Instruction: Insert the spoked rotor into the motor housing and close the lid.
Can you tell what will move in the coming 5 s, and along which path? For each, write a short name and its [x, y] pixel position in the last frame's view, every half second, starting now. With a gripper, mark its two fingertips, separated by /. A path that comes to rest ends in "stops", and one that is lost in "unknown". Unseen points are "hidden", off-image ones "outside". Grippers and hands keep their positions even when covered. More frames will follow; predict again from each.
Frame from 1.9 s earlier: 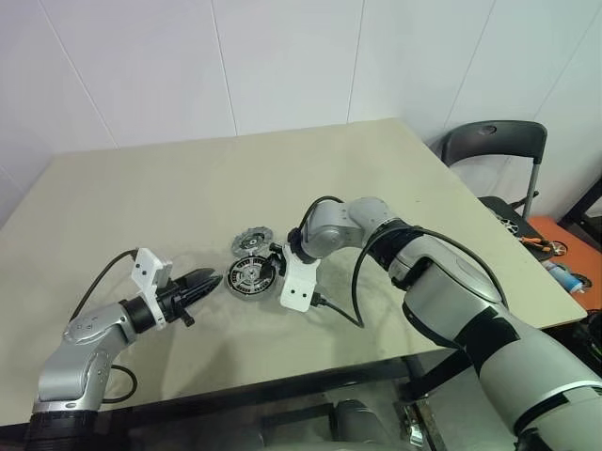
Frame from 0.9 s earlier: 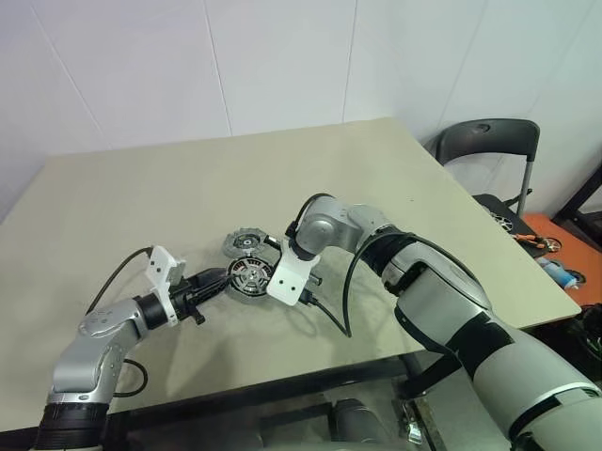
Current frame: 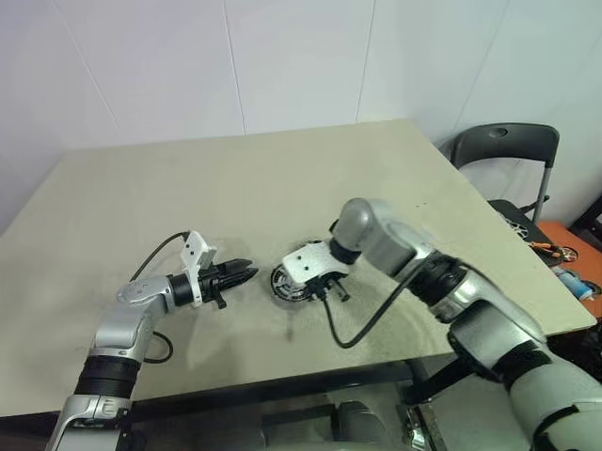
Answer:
round metal motor housing: [293, 286] [276, 285] [285, 286] [281, 285] [280, 285] [280, 283] [285, 279] [295, 295] [280, 291] [291, 295] [295, 293]
silver spoked rotor: [293, 282] [276, 281] [285, 282] [281, 281] [281, 281] [281, 279] [285, 274] [295, 292] [280, 288] [291, 291] [296, 289]
grey round motor lid: [313, 254] [295, 252] hidden [302, 251] [301, 252] [303, 253] [321, 261] [351, 290] [333, 282] [342, 281] [342, 279]
left gripper: [259, 269]/[253, 262] [253, 280]/[247, 272] [254, 272]/[247, 266] [252, 280]/[247, 272] [254, 279]/[248, 272] [255, 279]/[248, 271] [255, 278]/[249, 270] [257, 274]/[250, 268] [254, 280]/[247, 272] [255, 277]/[248, 270] [253, 274]/[246, 268]
right gripper: [307, 285]/[311, 276] [292, 286]/[296, 277] [302, 281]/[307, 272] [298, 280]/[302, 271] [298, 281]/[301, 271] [298, 280]/[302, 271] [302, 280]/[306, 271] [310, 294]/[315, 285] [298, 290]/[303, 281] [309, 288]/[316, 276] [338, 231]/[342, 214]

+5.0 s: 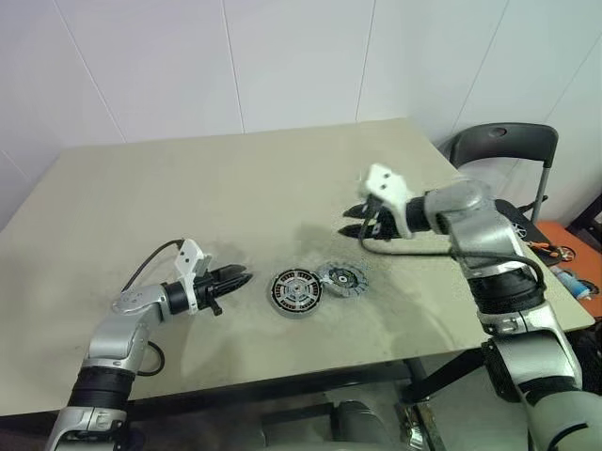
grey round motor lid: [342, 279] [340, 279] [338, 278] [341, 278] [340, 279] [341, 279] [340, 280] [339, 277] [339, 268] [339, 260] [340, 269]
left gripper: [253, 274]/[246, 268] [256, 263]/[250, 256] [259, 258]/[253, 250] [258, 263]/[252, 256] [258, 267]/[252, 259] [256, 266]/[250, 258] [251, 273]/[246, 265] [248, 277]/[242, 270] [247, 280]/[241, 272] [245, 282]/[240, 274] [253, 277]/[247, 270]
right gripper: [338, 231]/[342, 214] [364, 276]/[366, 269] [372, 290]/[373, 288] [350, 290]/[351, 288] [357, 299]/[358, 297] [361, 294]/[357, 283] [359, 289]/[353, 273] [352, 286]/[346, 272] [341, 285]/[339, 277] [329, 285]/[331, 282] [322, 293]/[325, 288]

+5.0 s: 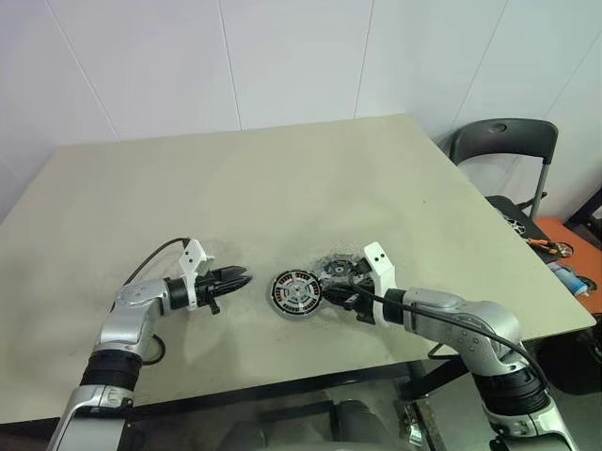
round metal motor housing: [296, 295] [302, 297] [300, 297] [300, 297] [300, 296] [307, 299] [319, 303] [309, 311] [316, 289] [318, 274] [311, 281]
silver spoked rotor: [296, 292] [302, 294] [300, 294] [300, 294] [300, 293] [307, 295] [319, 297] [309, 306] [317, 283] [321, 269] [312, 277]
grey round motor lid: [340, 269] [344, 268] [340, 272] [340, 272] [339, 272] [332, 268] [321, 268] [330, 268] [337, 246] [345, 237] [332, 244]
right gripper: [322, 293]/[325, 288] [352, 312]/[354, 310] [372, 280]/[371, 276] [359, 282]/[357, 276] [349, 281]/[346, 273] [345, 275]/[345, 270] [335, 272]/[336, 269] [347, 270]/[349, 266] [351, 252]/[353, 248] [358, 245]/[361, 241] [344, 251]/[348, 246]

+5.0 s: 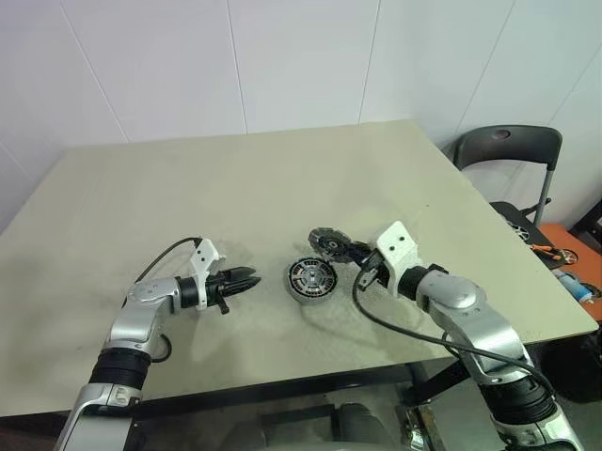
round metal motor housing: [311, 281] [313, 282] [320, 284] [329, 286] [330, 284] [333, 285] [338, 282] stops
grey round motor lid: [332, 244] [327, 256] [329, 268] [332, 281] [334, 277] [335, 284] [340, 275] stops
left gripper: [262, 278]/[256, 271] [262, 281]/[256, 273] [260, 282]/[255, 274] [259, 283]/[254, 276] [261, 282]/[255, 274] [262, 281]/[257, 273] [261, 285]/[255, 277] [259, 286]/[253, 279] [259, 284]/[253, 277] [262, 272]/[257, 266] [267, 269]/[263, 260]
right gripper: [344, 251]/[348, 246] [341, 261]/[344, 256] [333, 281]/[335, 268] [326, 302]/[325, 280] [313, 291]/[331, 267] [333, 304]/[339, 279] [317, 279]/[331, 257] [314, 276]/[326, 256] [321, 278]/[335, 256] [330, 285]/[356, 256] [325, 283]/[349, 257]

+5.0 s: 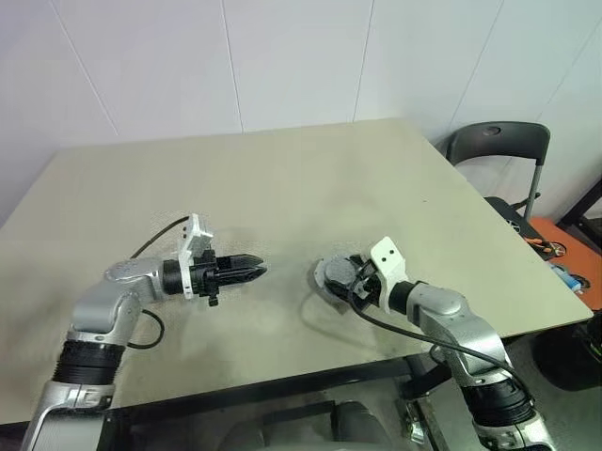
round metal motor housing: [338, 281] [340, 282] [340, 282] [340, 281] [340, 281] [342, 282] [353, 287] [357, 286] stops
grey round motor lid: [339, 276] [341, 278] [341, 278] [341, 277] [340, 277] [343, 278] [354, 282] [357, 281] stops
left gripper: [267, 269]/[263, 260] [267, 269]/[263, 260] [267, 272]/[263, 264] [267, 276]/[263, 267] [267, 278]/[263, 270] [270, 277]/[266, 269] [271, 273]/[266, 265] [274, 270]/[269, 262] [340, 243]/[334, 235] [356, 281]/[351, 272] [363, 275]/[358, 266]
right gripper: [325, 283]/[349, 257] [325, 285]/[348, 260] [325, 283]/[348, 260] [325, 281]/[348, 259] [325, 279]/[348, 258] [327, 279]/[350, 258] [338, 285]/[358, 262] [343, 286]/[362, 261] [344, 286]/[363, 261] [345, 287]/[365, 262] [346, 287]/[368, 264]

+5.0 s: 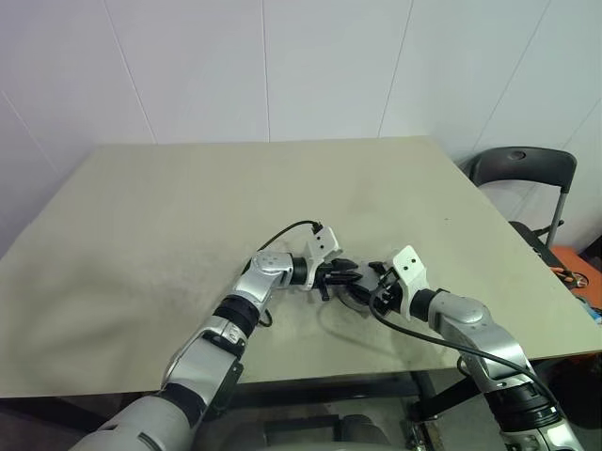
round metal motor housing: [359, 288] [358, 287] [360, 287] [359, 287] [363, 287] [361, 286] [357, 285] [353, 284] [343, 285] [337, 283] [331, 279]
grey round motor lid: [360, 283] [359, 282] [361, 281] [360, 281] [364, 282] [362, 281] [358, 280] [354, 279] [344, 280] [337, 278] [331, 274]
left gripper: [363, 275]/[358, 266] [362, 277]/[358, 267] [367, 276]/[363, 266] [367, 279]/[363, 269] [368, 280]/[365, 269] [362, 278]/[358, 267] [350, 275]/[347, 265] [339, 272]/[336, 263] [342, 272]/[340, 261] [339, 270]/[336, 260] [337, 265]/[333, 256]
right gripper: [346, 287]/[368, 264] [341, 288]/[369, 262] [347, 286]/[372, 266] [350, 287]/[374, 269] [375, 277]/[397, 269] [377, 296]/[383, 288] [376, 295]/[372, 279] [375, 294]/[361, 270] [362, 299]/[344, 273] [357, 299]/[339, 271] [352, 289]/[340, 271]

